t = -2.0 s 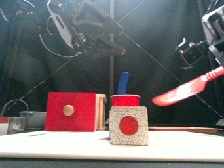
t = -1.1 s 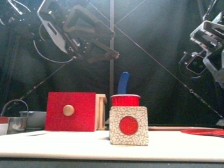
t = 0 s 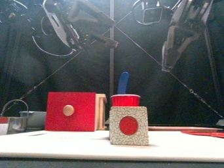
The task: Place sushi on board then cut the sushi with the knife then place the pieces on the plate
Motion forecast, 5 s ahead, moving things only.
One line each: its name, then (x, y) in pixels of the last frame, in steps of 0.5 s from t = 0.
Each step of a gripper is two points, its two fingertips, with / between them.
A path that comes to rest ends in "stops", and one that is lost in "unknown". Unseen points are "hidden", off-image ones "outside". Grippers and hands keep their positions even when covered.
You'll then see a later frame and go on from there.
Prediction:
sushi piece with green centre: hidden hidden hidden hidden hidden hidden (152, 107) (159, 111) (162, 116) (159, 120) (157, 122)
robot's left gripper: (107, 49)/(101, 34) (103, 50)/(97, 36) (82, 60)/(75, 46) (80, 60)/(72, 46) (79, 62)/(72, 48) (77, 65)/(70, 52) (76, 66)/(70, 53) (76, 66)/(69, 53) (75, 68)/(68, 55) (75, 67)/(66, 54) (72, 68)/(62, 56)
robot's right gripper: (166, 64)/(162, 72) (139, 76)/(133, 87) (126, 89)/(122, 101) (121, 98)/(119, 107) (124, 104)/(122, 113) (125, 111)/(124, 116) (157, 94)/(158, 102) (158, 105)/(164, 110) (157, 116)/(165, 118) (152, 119)/(161, 120) (143, 119)/(159, 122)

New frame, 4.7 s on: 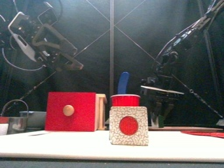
sushi piece with red centre: hidden hidden hidden hidden hidden hidden hidden hidden hidden (171, 101) (174, 112)
robot's left gripper: (74, 67)/(64, 54) (72, 69)/(62, 57) (72, 69)/(63, 57) (78, 65)/(70, 52) (79, 64)/(74, 51) (77, 67)/(72, 55) (76, 69)/(70, 57) (75, 70)/(69, 58) (74, 72)/(69, 60) stops
robot's right gripper: (149, 119)/(158, 120) (145, 121)/(161, 123) (147, 98)/(161, 104) (149, 69)/(154, 85) (144, 68)/(141, 83) (120, 85)/(118, 98) (120, 95)/(119, 107) (119, 104)/(118, 112) (133, 95)/(132, 103) (166, 95)/(169, 101) (166, 106)/(171, 109)

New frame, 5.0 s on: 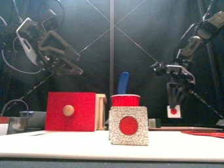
sushi piece with red centre: (174, 112) (172, 118) (170, 121) (168, 122) (166, 123) stops
sushi piece with green centre: (124, 125) (124, 125) (124, 125) (124, 125) (124, 125) (124, 125) (124, 125) (124, 125) (123, 124) (123, 124) (140, 115)
robot's left gripper: (74, 72)/(69, 61) (72, 74)/(66, 63) (70, 77)/(65, 66) (70, 78)/(64, 67) (69, 78)/(63, 67) (69, 78)/(64, 68) (74, 74)/(69, 62) (72, 77)/(68, 65) (72, 77)/(68, 66) (71, 77)/(68, 66) (70, 79)/(66, 68)
robot's right gripper: (166, 106)/(171, 109) (162, 113)/(169, 116) (162, 118)/(170, 120) (159, 116)/(169, 120) (156, 114)/(168, 120) (154, 97)/(163, 103) (155, 81)/(154, 91) (126, 86)/(123, 98) (122, 87)/(120, 101) (122, 101)/(121, 111) (139, 101)/(137, 107)

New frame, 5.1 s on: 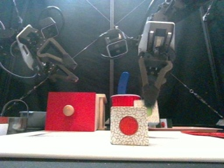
sushi piece with green centre: (147, 112) (179, 112) (176, 115) (177, 119) (177, 123) stops
sushi piece with red centre: (129, 126) (129, 126) (129, 126) (129, 126) (129, 126) (129, 126) (129, 126) (129, 126) (129, 126) (130, 126) (132, 121)
robot's left gripper: (70, 79)/(66, 68) (70, 79)/(66, 68) (69, 81)/(66, 70) (68, 82)/(64, 72) (65, 84)/(61, 74) (65, 84)/(61, 75) (70, 82)/(69, 72) (71, 81)/(69, 71) (71, 81)/(69, 71) (70, 82)/(68, 72) (70, 82)/(68, 72)
robot's right gripper: (146, 96)/(146, 103) (175, 107)/(179, 110) (171, 112)/(179, 115) (171, 117)/(181, 120) (168, 117)/(182, 120) (152, 83)/(161, 91) (142, 63)/(144, 79) (134, 70)/(134, 84) (131, 74)/(127, 92) (126, 92)/(122, 106) (124, 110)/(122, 116)

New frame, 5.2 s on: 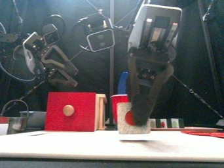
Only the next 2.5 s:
sushi piece with red centre: (133, 118) (156, 115) (178, 112) (194, 110) (189, 119) (190, 123)
robot's left gripper: (69, 83)/(67, 73) (68, 84)/(67, 74) (68, 84)/(67, 75) (68, 85)/(67, 75) (65, 88)/(64, 79) (65, 89)/(63, 80)
robot's right gripper: (133, 104)/(131, 111) (163, 108)/(166, 112) (191, 111)/(197, 113) (187, 113)/(196, 116) (183, 120)/(193, 123) (180, 119)/(193, 122)

